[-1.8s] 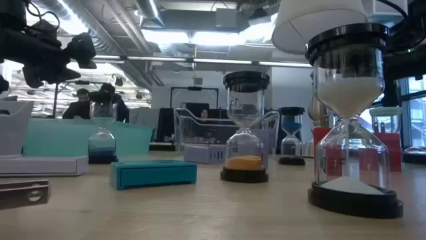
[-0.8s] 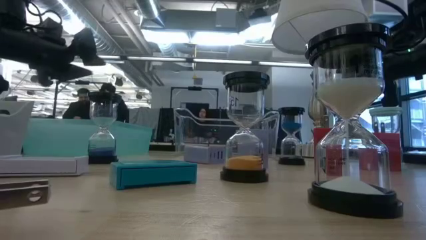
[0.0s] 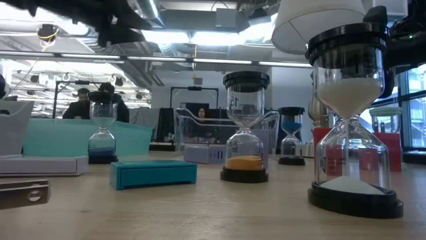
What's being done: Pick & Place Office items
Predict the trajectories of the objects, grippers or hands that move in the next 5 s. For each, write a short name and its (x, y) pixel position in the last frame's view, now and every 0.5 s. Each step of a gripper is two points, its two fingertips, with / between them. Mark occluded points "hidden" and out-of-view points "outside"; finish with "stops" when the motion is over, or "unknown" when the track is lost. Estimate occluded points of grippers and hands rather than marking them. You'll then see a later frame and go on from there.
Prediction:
blue sand hourglass with black caps: (102, 128) (102, 128) (102, 128) (102, 128) (102, 128) (102, 128) (100, 128) (106, 128) (127, 102) (122, 89) (106, 99)
robot's left gripper: (147, 40)/(153, 29) (150, 35)/(146, 12) (125, 44)/(106, 18) (114, 78)/(85, 71) (116, 85)/(87, 82) (117, 95)/(88, 91) (117, 112)/(88, 110) (123, 108)/(97, 106) (137, 92)/(124, 90) (126, 64)/(134, 63) (94, 99)/(108, 100)
robot's right gripper: (333, 54)/(337, 69) (331, 51)/(334, 68) (330, 60)/(334, 76) (330, 65)/(336, 80) (330, 65)/(335, 80) (330, 67)/(336, 82) (330, 68)/(336, 82) stops

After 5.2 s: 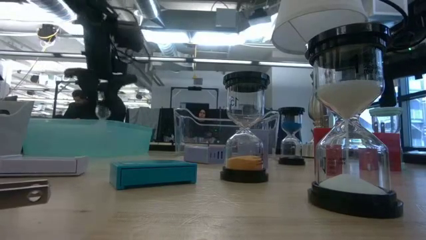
blue sand hourglass with black caps: (102, 105) (106, 117) (109, 126) (110, 129) (111, 132) stops
robot's left gripper: (98, 108)/(111, 110) (101, 115)/(113, 117) (101, 121)/(115, 123) (104, 119)/(120, 120) (123, 86)/(135, 84) (143, 70)/(155, 65) (146, 68)/(157, 63) stops
robot's right gripper: (331, 71)/(336, 85) (330, 70)/(335, 84) (330, 70)/(335, 84) (330, 70)/(335, 84) (329, 56)/(331, 73) (314, 38)/(317, 53) (280, 45)/(287, 59) (278, 71)/(280, 85) (279, 104)/(280, 112) (279, 112)/(282, 121) (282, 116)/(284, 121)

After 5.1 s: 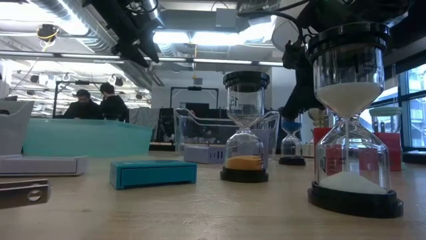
blue sand hourglass with black caps: (292, 136) (260, 62) (263, 6) hidden hidden hidden hidden hidden hidden hidden hidden
robot's left gripper: (148, 67)/(158, 63) (174, 43)/(180, 37) outside outside outside outside outside outside outside outside outside
robot's right gripper: (282, 116)/(284, 121) (255, 40)/(260, 50) outside outside outside outside stops

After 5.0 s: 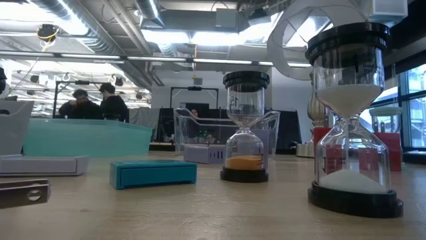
blue sand hourglass with black caps: hidden hidden hidden hidden hidden hidden (181, 24) (121, 85) (94, 115) (86, 126) (85, 129)
robot's left gripper: outside outside outside outside outside outside (170, 27)/(180, 25) (98, 80)/(110, 77) (83, 104)/(93, 105) (76, 113)/(85, 116) (75, 114)/(85, 117)

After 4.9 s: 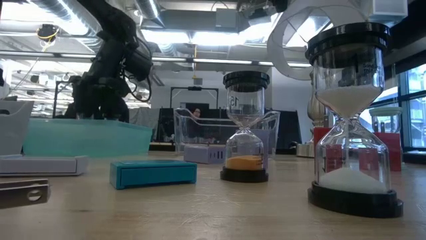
lavender USB charger: (204, 154) (204, 154) (204, 154) (204, 154) (204, 154) (204, 154) (204, 154) (204, 154) (204, 154) (207, 133) (210, 107)
robot's left gripper: (76, 114)/(85, 117) (66, 109)/(76, 113) (74, 105)/(85, 106) (105, 92)/(118, 88) (181, 31)/(185, 18) (190, 12)/outside (209, 39)/(203, 26) (205, 85)/(189, 78) (214, 129)/(196, 134) (215, 151)/(199, 160) (203, 153)/(197, 159)

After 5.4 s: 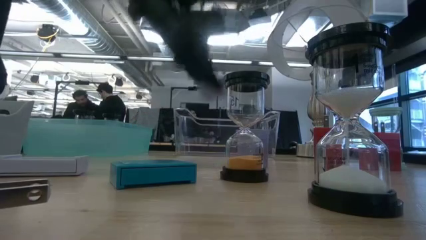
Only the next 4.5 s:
lavender USB charger: (213, 86) (212, 100) (211, 114) (210, 127) (209, 129) (209, 128) (208, 139) (207, 149) stops
robot's left gripper: (222, 92)/(222, 88) (232, 67)/(241, 62) (214, 126)/(224, 124) (211, 129)/(222, 129) (206, 133)/(216, 133) (207, 132)/(217, 132) (205, 124)/(219, 122) (239, 66)/(239, 57) (270, 59)/(255, 56) (270, 126)/(257, 126)

